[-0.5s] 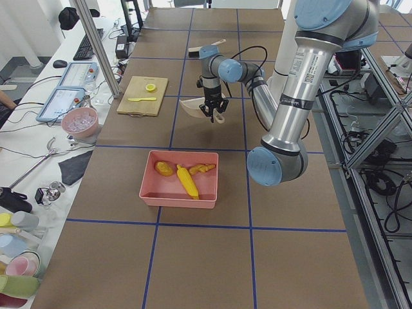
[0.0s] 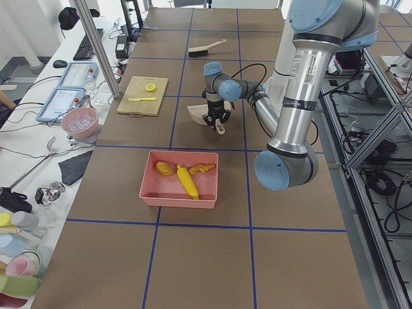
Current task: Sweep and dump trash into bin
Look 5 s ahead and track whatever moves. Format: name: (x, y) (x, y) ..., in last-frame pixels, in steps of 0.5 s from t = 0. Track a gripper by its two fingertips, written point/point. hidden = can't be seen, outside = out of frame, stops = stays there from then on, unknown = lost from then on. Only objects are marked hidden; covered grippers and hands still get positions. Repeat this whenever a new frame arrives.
beige dustpan: (205, 115) (210, 114) (215, 113) (219, 112) (218, 112) (218, 114) stops
robot's left gripper: (215, 131)/(221, 129) (216, 129)/(221, 128) (216, 128)/(222, 127) (218, 127)/(223, 127) (218, 127)/(223, 126) (214, 125)/(226, 124) (211, 122)/(227, 120) (199, 120)/(215, 116) (177, 127)/(193, 119) (160, 142)/(174, 130) (160, 186)/(169, 168)

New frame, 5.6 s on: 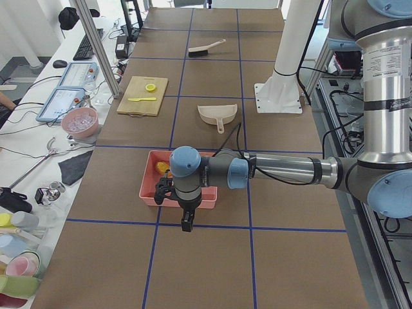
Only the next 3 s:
robot's left gripper: (189, 227)/(194, 205) (193, 236)/(198, 213) (192, 236)/(198, 213) (192, 235)/(197, 212) (191, 229)/(194, 206) stops

